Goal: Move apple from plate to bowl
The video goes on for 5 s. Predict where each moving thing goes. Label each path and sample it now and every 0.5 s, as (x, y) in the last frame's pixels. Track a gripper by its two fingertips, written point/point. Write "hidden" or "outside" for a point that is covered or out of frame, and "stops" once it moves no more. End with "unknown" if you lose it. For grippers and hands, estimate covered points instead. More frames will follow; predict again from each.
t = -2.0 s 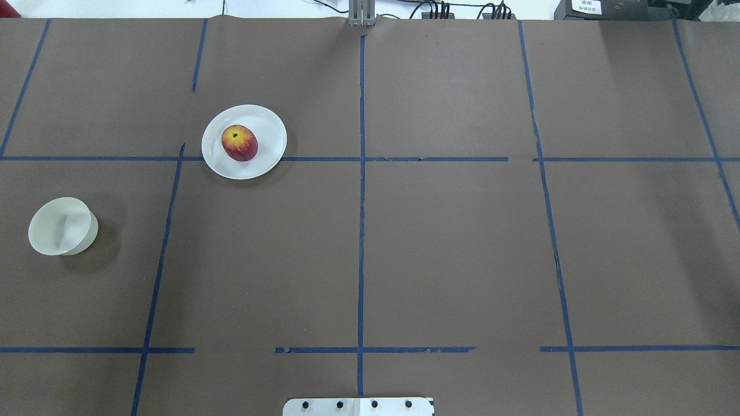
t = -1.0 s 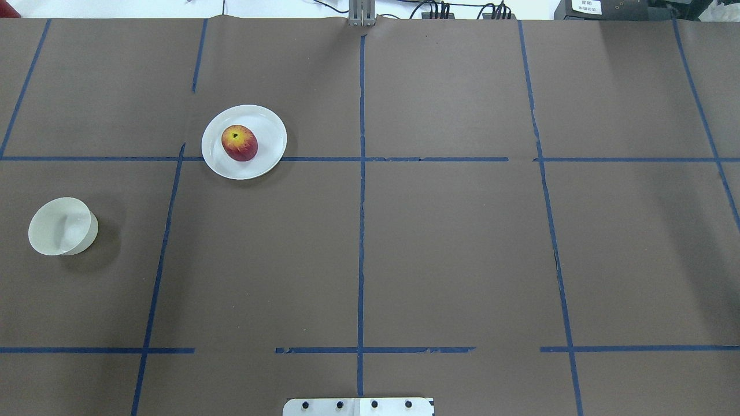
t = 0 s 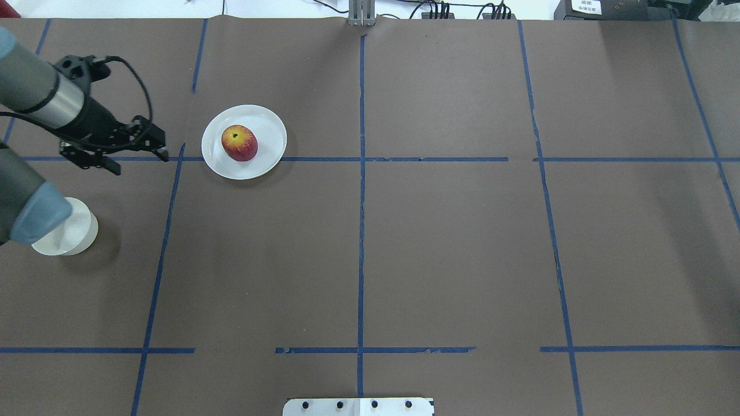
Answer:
red and yellow apple: (239, 143) (239, 143) (239, 143) (239, 143) (239, 142) (234, 141) (178, 141) (72, 204) (43, 225) (48, 224) (58, 220)
robot's left gripper: (119, 169)/(163, 157) (194, 159)/(235, 145) (215, 150)/(254, 136) (217, 149)/(256, 136) (223, 153)/(257, 142) (225, 143)/(255, 134) (154, 149)/(188, 141) (46, 208)/(83, 206) (29, 226)/(65, 224) (37, 224)/(71, 223) (44, 221)/(78, 219)

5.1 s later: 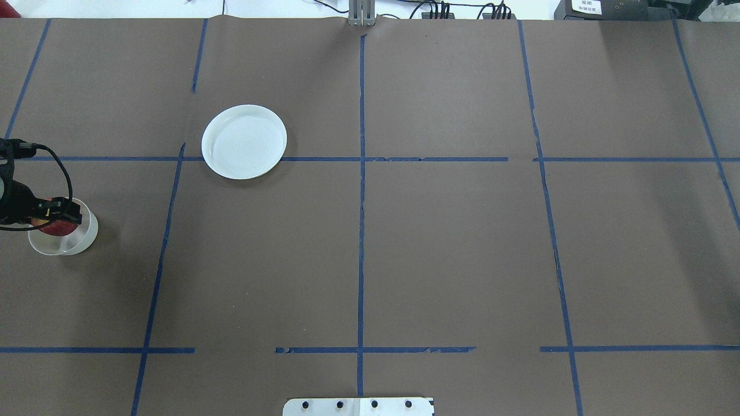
robot's left gripper: (45, 221)/(78, 219) (44, 221)/(80, 219) (38, 218)/(81, 216) outside/(25, 197) outside outside outside outside outside outside outside

